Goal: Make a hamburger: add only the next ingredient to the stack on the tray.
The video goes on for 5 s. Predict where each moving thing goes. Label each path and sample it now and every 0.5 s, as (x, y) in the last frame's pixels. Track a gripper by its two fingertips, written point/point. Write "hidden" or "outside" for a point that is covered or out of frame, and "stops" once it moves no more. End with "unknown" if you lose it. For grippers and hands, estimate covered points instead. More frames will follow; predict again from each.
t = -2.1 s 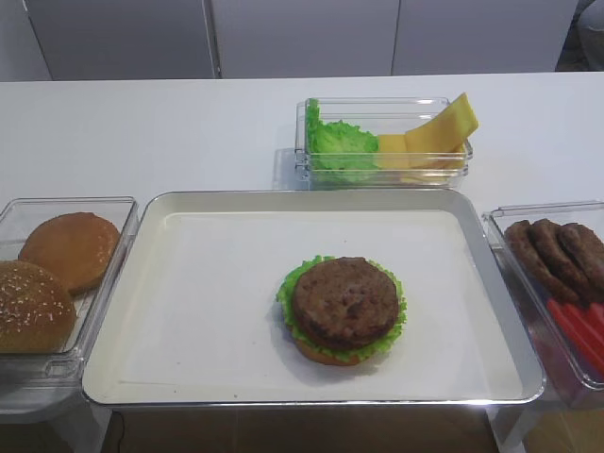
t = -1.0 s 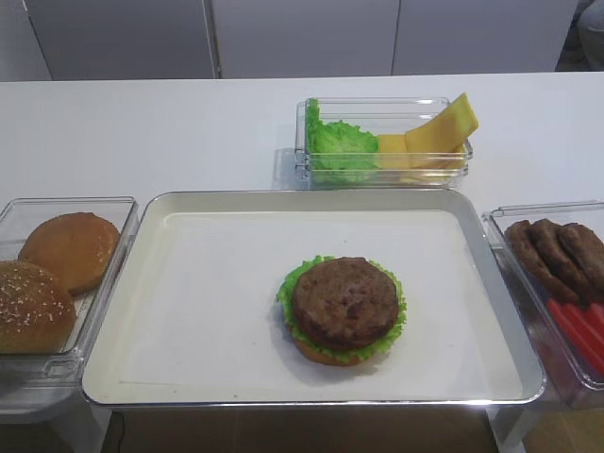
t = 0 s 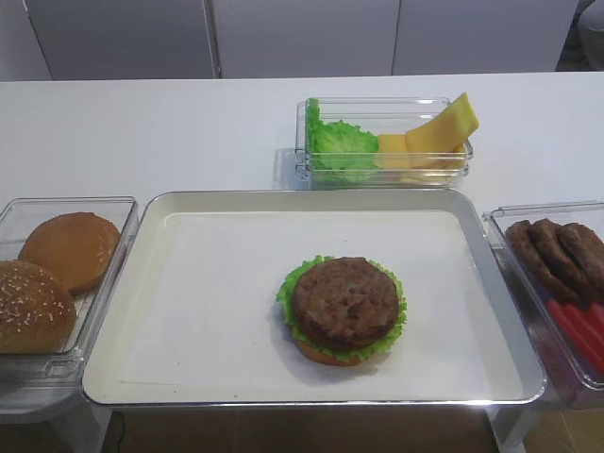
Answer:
yellow cheese slice: (442, 134) (442, 134) (442, 134) (442, 134) (442, 134) (442, 134) (444, 133) (457, 121) (478, 102) (460, 116) (419, 154)
robot's right gripper: outside (590, 121)/outside (496, 68)/(535, 77) (459, 116)/(490, 124) (456, 126)/(470, 130) (461, 128)/(465, 129) (465, 114)/(468, 115) (470, 97)/(473, 97) (486, 53)/(490, 54) (474, 51)/(477, 52) (418, 103)/(421, 104)

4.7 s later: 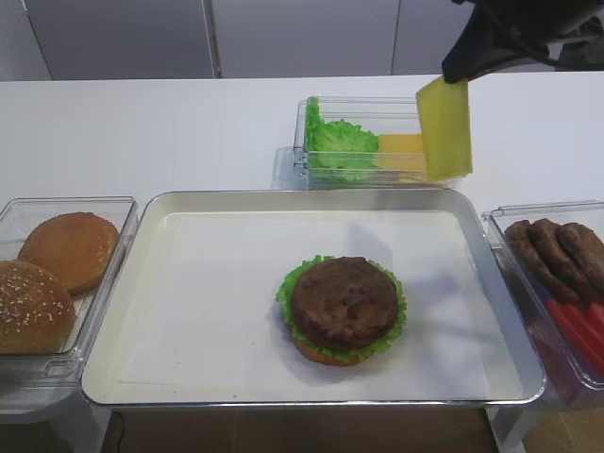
yellow cheese slice: (445, 128) (399, 174) (369, 200) (339, 227) (322, 246) (318, 256) (312, 272) (329, 278) (347, 278) (358, 281) (363, 289)
robot's right gripper: (449, 73)/(452, 74) (395, 115)/(398, 115) (321, 146)/(325, 147) (297, 167)/(301, 167) (313, 183)/(317, 182) (301, 198)/(305, 198) (296, 204)/(300, 204) (309, 220)/(313, 219) (341, 215)/(344, 213) (351, 224)/(354, 222) (359, 234)/(362, 233)

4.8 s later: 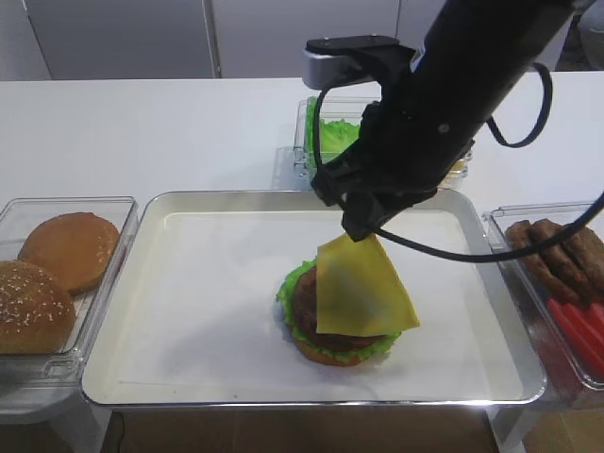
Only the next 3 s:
robot's right gripper: (352, 232)/(355, 230) (367, 236)/(370, 234) (348, 242)/(383, 224) (395, 213)/(440, 184) (580, 134)/outside outside outside

